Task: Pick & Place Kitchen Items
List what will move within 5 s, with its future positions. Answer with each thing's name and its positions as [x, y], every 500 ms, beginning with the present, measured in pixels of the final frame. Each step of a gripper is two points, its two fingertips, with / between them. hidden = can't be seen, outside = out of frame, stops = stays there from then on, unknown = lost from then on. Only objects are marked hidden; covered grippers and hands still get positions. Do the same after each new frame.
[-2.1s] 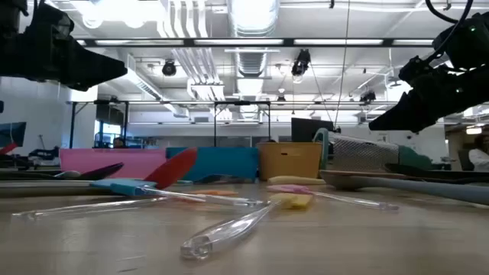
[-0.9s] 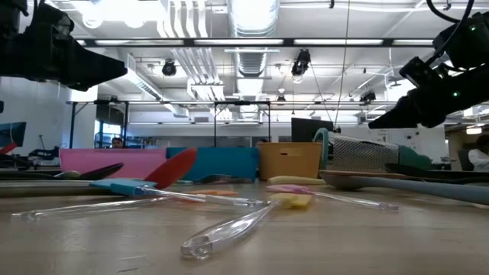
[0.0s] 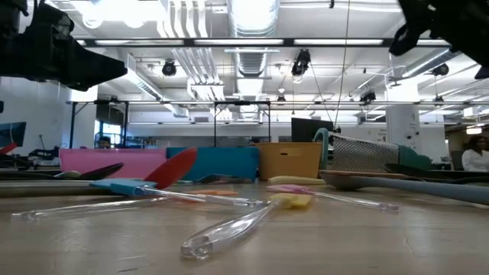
wooden spatula: [388, 176] [388, 176] [388, 176] [388, 176] [388, 176] [388, 176] [388, 176] [388, 176] [391, 174] [376, 133] [350, 105]
robot's right gripper: outside outside [318, 46]/[316, 48] [370, 111]/[369, 112] [377, 119]/[376, 119] [382, 137]/[376, 136] [398, 177]/[386, 172] [398, 186]/[391, 182] [399, 182]/[397, 181] [378, 140]/[376, 139] [337, 86]/[335, 85]

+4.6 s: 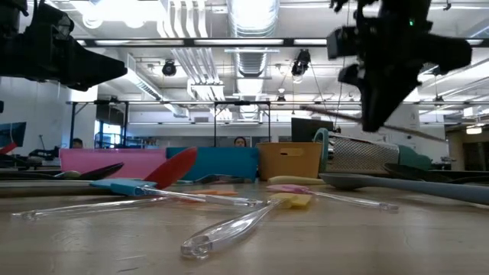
wooden spatula: [372, 123] [345, 101] [318, 79] [291, 57] [291, 63] [290, 70] [282, 65] [271, 57] [289, 62] [306, 67] [308, 69]
robot's left gripper: [128, 78]/[125, 74] [128, 78]/[125, 74] [133, 76]/[130, 62] [152, 70]/[151, 54] [192, 67]/[196, 53] [210, 60]/[215, 46] [211, 77]/[216, 65] [241, 91]/[248, 81] [194, 81]/[200, 76] [190, 63]/[193, 53] [198, 60]/[201, 49]
robot's right gripper: [369, 127]/[367, 127] [334, 81]/[332, 81] [315, 74]/[314, 73] [286, 60]/[286, 59] [289, 58]/[289, 56] [291, 75]/[290, 73] [271, 59]/[270, 57] [269, 61]/[268, 58] [306, 68]/[305, 67] [309, 72]/[309, 70] [309, 74]/[308, 72]

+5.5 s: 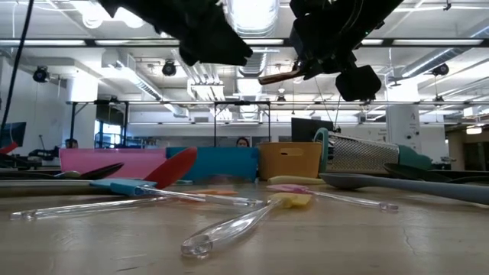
wooden spatula: [306, 70] [302, 67] [289, 57] [291, 55] [289, 47] [274, 33] [265, 76] [237, 105] [222, 130] [216, 145] hidden
robot's left gripper: [247, 62]/[253, 54] [254, 70]/[260, 65] [252, 73]/[258, 68] [253, 74]/[254, 73] [255, 72]/[256, 71] [252, 78]/[253, 77] [231, 96]/[232, 96] [212, 122]/[213, 121] [195, 146]/[196, 145] [193, 155]/[195, 155] [190, 170]/[191, 170]
robot's right gripper: [304, 75]/[303, 73] [297, 71]/[296, 69] [287, 61]/[286, 59] [287, 61]/[286, 59] [280, 57]/[277, 47] [274, 1]/outside outside [367, 10]/[371, 10] [372, 21]/[377, 21] stops

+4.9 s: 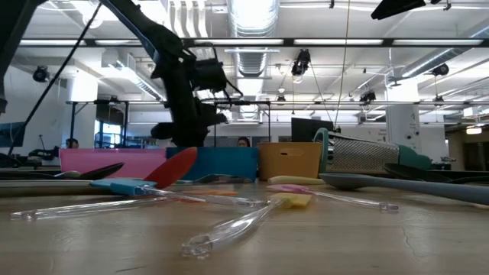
robot's left gripper: [194, 166]/[196, 166] [189, 171]/[193, 171] [188, 152]/[197, 151] [196, 91]/[204, 89] [169, 31]/[176, 28] [146, 38]/[149, 36] [127, 60]/[131, 60] [117, 81]/[122, 82] [132, 81]/[138, 81] [151, 63]/[157, 61] [149, 74]/[154, 72]

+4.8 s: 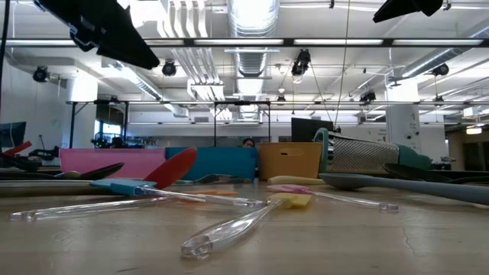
blue spatula with clear handle: [173, 193] [173, 193] [173, 193] [173, 193] [173, 193] [173, 193] [173, 193] [173, 193] [169, 194] [165, 194] [194, 162]
robot's left gripper: [152, 66]/[157, 63] [146, 82]/[151, 81] [142, 91]/[147, 91] [142, 91]/[147, 91] [157, 87]/[153, 87] [178, 113]/[165, 121] [172, 141]/[150, 150] [164, 172]/[144, 182] [157, 184]/[140, 192] [151, 202]/[134, 211] [162, 185]/[159, 187]
robot's right gripper: [373, 21]/[374, 18] [374, 22]/[373, 16] [352, 7]/[353, 9] [319, 26]/[320, 27] [336, 50]/[336, 52] stops

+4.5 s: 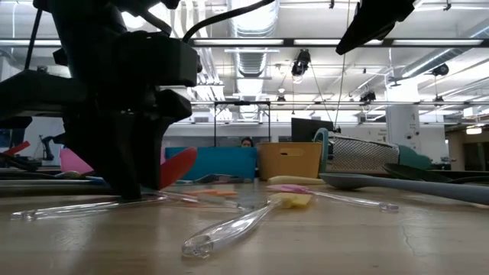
blue spatula with clear handle: [165, 194] [194, 162] [224, 130] [256, 94] [282, 64] [289, 54] [290, 50] [289, 64] [287, 89] [287, 118] [284, 144]
robot's left gripper: [151, 202]/[134, 211] [162, 185]/[159, 187] [204, 132]/[202, 133] [249, 98]/[248, 98] [274, 67]/[274, 67] [286, 52]/[286, 52] [280, 57]/[279, 57] [221, 30]/[225, 35] [173, 35]/[179, 41] [168, 38]/[172, 39] outside
robot's right gripper: [340, 52]/[339, 53] [340, 52]/[339, 53] [341, 48]/[340, 50] [341, 33]/[338, 35] [341, 36]/[339, 38] [340, 36]/[338, 38] [336, 39]/[336, 39] [323, 53]/[323, 53] [303, 86]/[303, 86] [300, 120]/[300, 120] [293, 140]/[293, 140]

